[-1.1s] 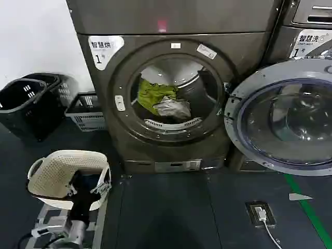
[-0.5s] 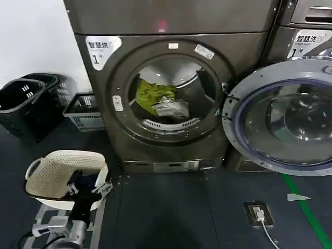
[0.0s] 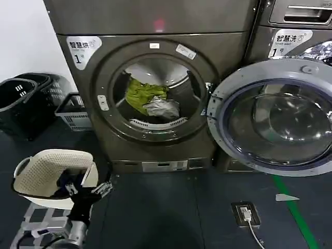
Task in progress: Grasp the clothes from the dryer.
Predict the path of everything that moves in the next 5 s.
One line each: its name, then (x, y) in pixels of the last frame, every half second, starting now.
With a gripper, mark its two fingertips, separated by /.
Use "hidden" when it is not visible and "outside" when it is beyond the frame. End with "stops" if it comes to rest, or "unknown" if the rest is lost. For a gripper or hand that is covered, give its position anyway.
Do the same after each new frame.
light grey garment: (162, 108) (152, 107) (147, 107) (141, 108) (140, 111) (140, 118) (139, 124) (139, 133) (138, 142) (137, 150) (137, 150)
robot's left gripper: (94, 172)/(115, 172) (94, 173)/(115, 173) (92, 172)/(113, 171) (91, 170)/(113, 170) (93, 169)/(114, 169) (93, 169)/(114, 169) (92, 169)/(114, 169) (92, 168)/(114, 169) (93, 168)/(114, 169) (96, 165)/(117, 166) (107, 140)/(125, 141)

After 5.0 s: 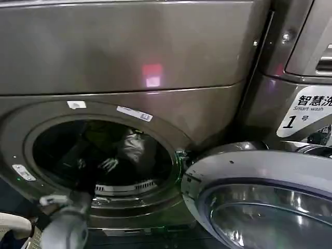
light grey garment: (137, 150) (137, 150) (137, 150) (137, 150) (137, 150) (137, 151) (137, 152) (138, 151) (140, 147) (142, 142) (139, 140)
robot's left gripper: (107, 140)/(125, 141) (120, 116)/(136, 116) (127, 102)/(142, 102) (132, 98)/(145, 99) (147, 105)/(157, 113) (145, 120)/(148, 133) (143, 127)/(142, 141) (142, 138)/(142, 138) (155, 128)/(155, 128) (162, 106)/(162, 106) (140, 99)/(140, 99)

